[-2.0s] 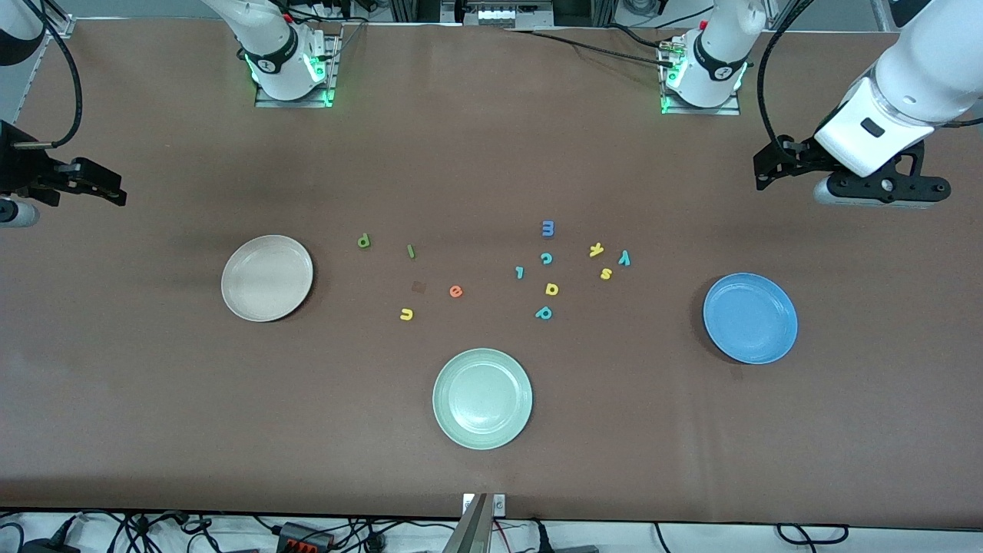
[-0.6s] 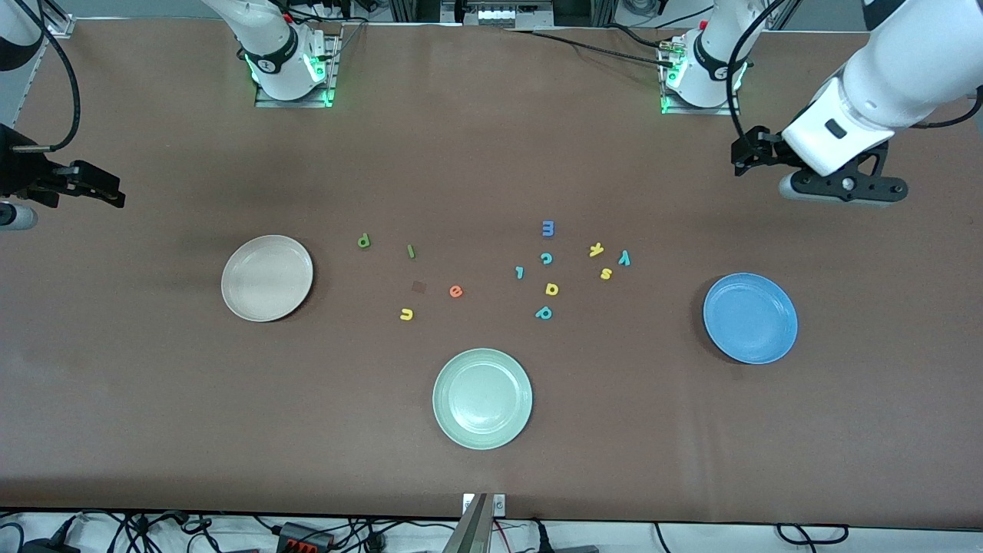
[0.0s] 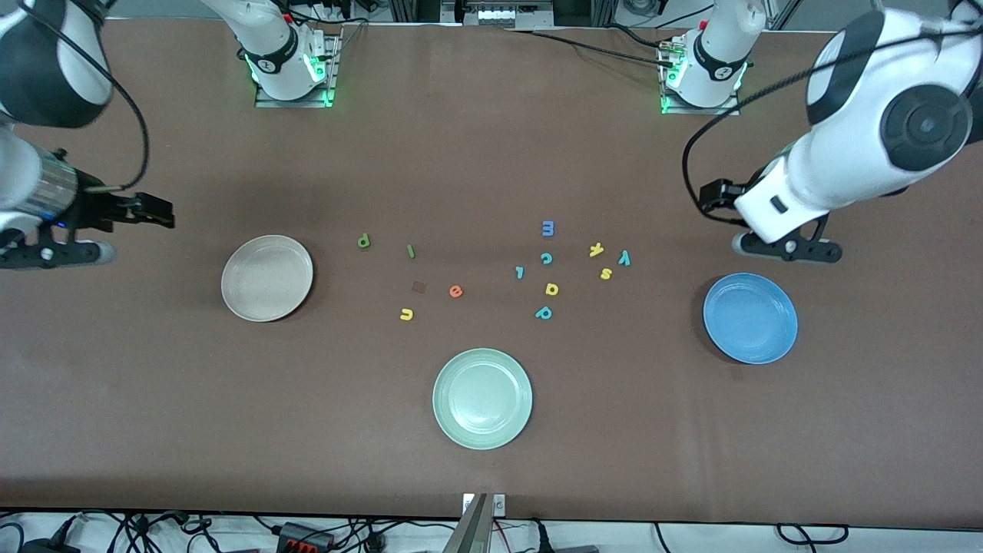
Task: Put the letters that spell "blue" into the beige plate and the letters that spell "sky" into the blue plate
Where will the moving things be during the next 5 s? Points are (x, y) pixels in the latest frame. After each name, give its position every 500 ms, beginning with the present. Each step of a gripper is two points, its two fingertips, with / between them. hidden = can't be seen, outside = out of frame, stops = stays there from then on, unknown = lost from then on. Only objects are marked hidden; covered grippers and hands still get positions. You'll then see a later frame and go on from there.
green letter b: (364, 241) (364, 241) (364, 241) (364, 241) (364, 241) hidden hidden hidden hidden hidden (280, 278)
robot's left gripper: (708, 208)/(763, 214) (644, 260)/(689, 266) (622, 255)/(662, 260) (600, 248)/(637, 254) (605, 256)/(635, 260) (615, 261)/(637, 263) (621, 263)/(631, 263) (632, 266)/(643, 267) (690, 278)/(702, 281) (721, 296)/(733, 299) (739, 312)/(760, 322)
robot's right gripper: (118, 228)/(174, 224) (236, 245)/(284, 236) (302, 248)/(344, 240) (340, 242)/(377, 231) (349, 246)/(380, 238) (353, 245)/(376, 239) (357, 244)/(369, 241) (342, 251)/(354, 249) (267, 272)/(279, 272) (263, 276)/(291, 275) (311, 267)/(350, 261)

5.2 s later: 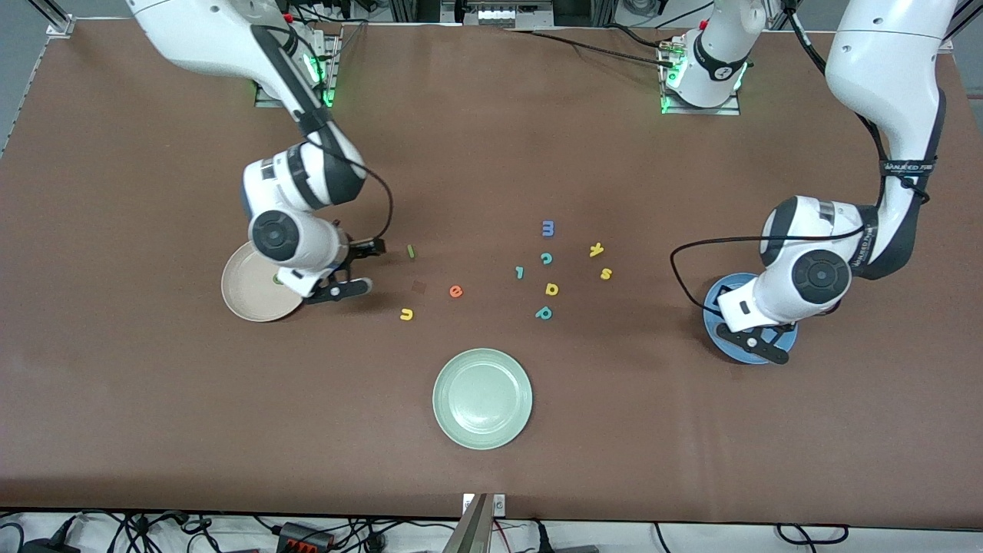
yellow letter k: (596, 249) (596, 249) hidden (596, 249) hidden hidden hidden (627, 253) hidden hidden (722, 300)
robot's left gripper: (724, 308)/(755, 322) (644, 274)/(685, 289) (602, 248)/(638, 267) (596, 226)/(620, 256) (591, 231)/(605, 255) (589, 235)/(599, 252) (598, 245)/(604, 254) (666, 249)/(675, 259) (725, 288)/(735, 295) (702, 286)/(734, 307) (631, 264)/(670, 276)
robot's right gripper: (338, 260)/(376, 252) (388, 250)/(415, 244) (397, 251)/(417, 246) (399, 252)/(416, 248) (401, 251)/(415, 248) (405, 251)/(409, 250) (366, 274)/(371, 273) (292, 278)/(297, 278) (254, 274)/(259, 274) (236, 282)/(266, 283) (293, 298)/(336, 293)

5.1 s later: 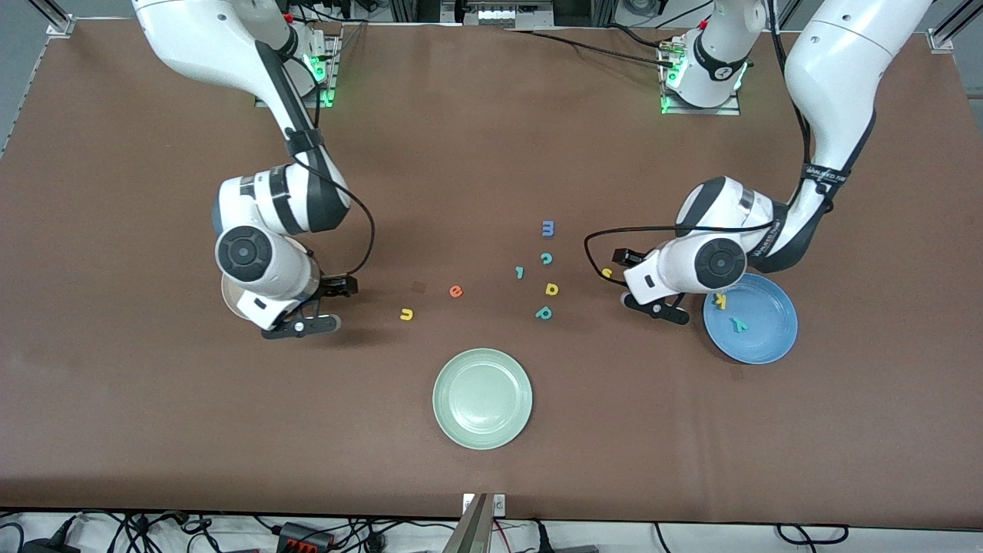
yellow letter s: (605, 273) hidden hidden hidden hidden hidden hidden hidden (717, 306) stops
robot's left gripper: (623, 261)/(661, 273) (608, 264)/(643, 277) (598, 270)/(629, 283) (592, 266)/(620, 279) (601, 271)/(617, 278) (614, 272)/(624, 275) (685, 289)/(695, 294) (721, 295)/(738, 304) (715, 276)/(755, 298) (768, 250)/(821, 272) (787, 225)/(848, 237)
robot's right gripper: (302, 299)/(346, 293) (360, 314)/(398, 300) (387, 318)/(415, 289) (394, 327)/(407, 302) (397, 329)/(407, 307) (400, 328)/(408, 309) (402, 325)/(407, 312) (402, 324)/(407, 314) (366, 327)/(372, 318) (306, 303)/(314, 294) (265, 268)/(274, 261)

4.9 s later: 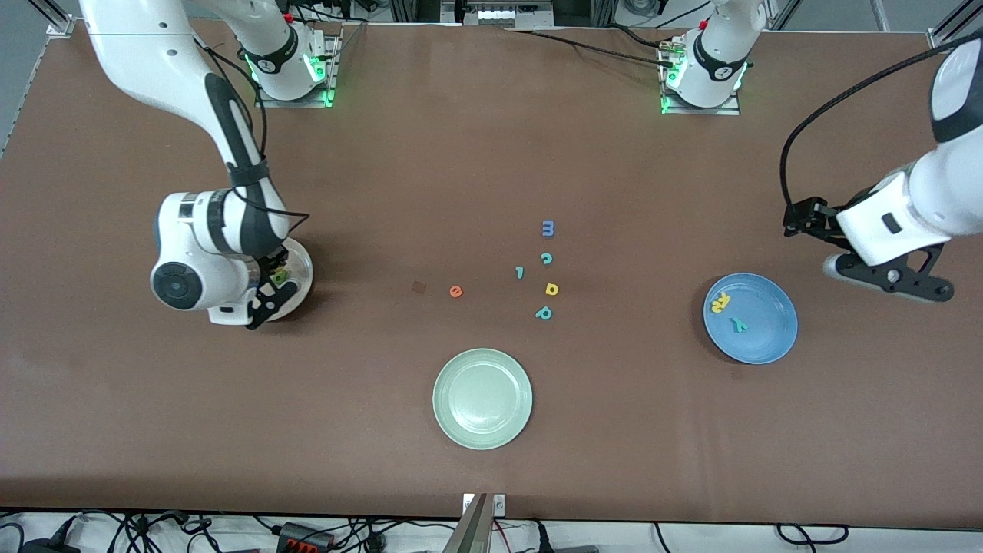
robot's left gripper: (789, 231)/(850, 247) (793, 231)/(854, 231) (788, 215)/(848, 215) stops
robot's right gripper: (273, 270)/(281, 263) (254, 268)/(272, 254) (305, 289)/(341, 267) (377, 284)/(416, 269) (428, 291)/(466, 275) (438, 291)/(471, 274) (440, 298)/(467, 285) (443, 298)/(465, 287) (446, 299)/(463, 291) (448, 300)/(458, 295) (410, 319)/(422, 314)

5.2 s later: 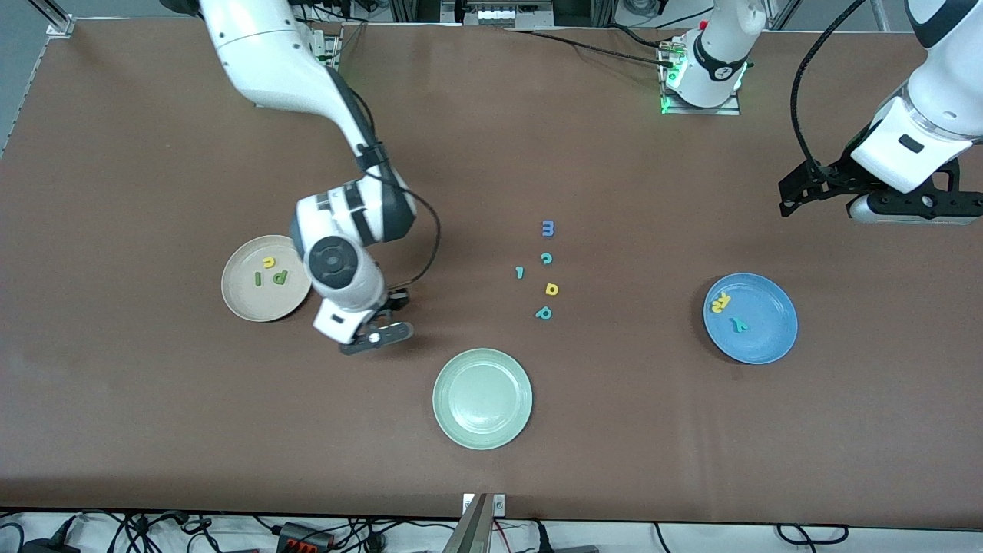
robot's left gripper: (784, 212)/(845, 213) (785, 212)/(846, 213) (788, 213)/(848, 214) (791, 214)/(852, 214) (795, 214)/(855, 213) (796, 214)/(856, 213) (800, 212)/(859, 210) (803, 213)/(862, 211) stops
robot's right gripper: (373, 316)/(385, 313) (295, 289)/(307, 287) (276, 266)/(288, 264) (262, 270)/(298, 267) (217, 277)/(268, 272) (155, 279)/(212, 279) (57, 264)/(118, 266) (49, 247)/(110, 248) (65, 228)/(123, 230) (74, 203)/(132, 204) (74, 187)/(132, 188)

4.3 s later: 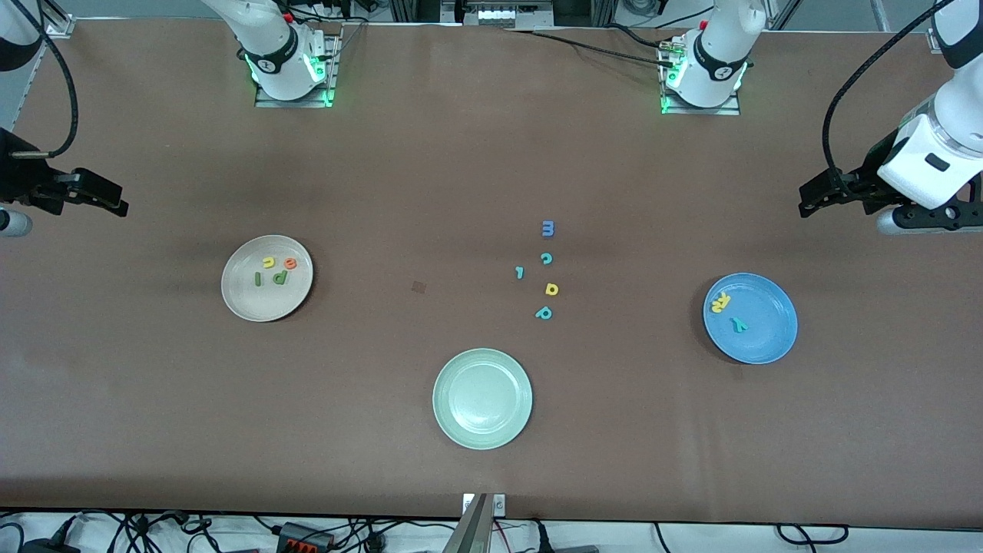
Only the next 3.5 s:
robot's left gripper: (803, 212)/(862, 209) (808, 213)/(867, 210) (809, 213)/(868, 209) (816, 217)/(874, 213) (815, 217)/(873, 213) (810, 238)/(867, 236) (809, 255)/(864, 258) (806, 256)/(862, 261)
robot's right gripper: (65, 210)/(124, 211) (82, 188)/(139, 189) (73, 187)/(131, 188) stops

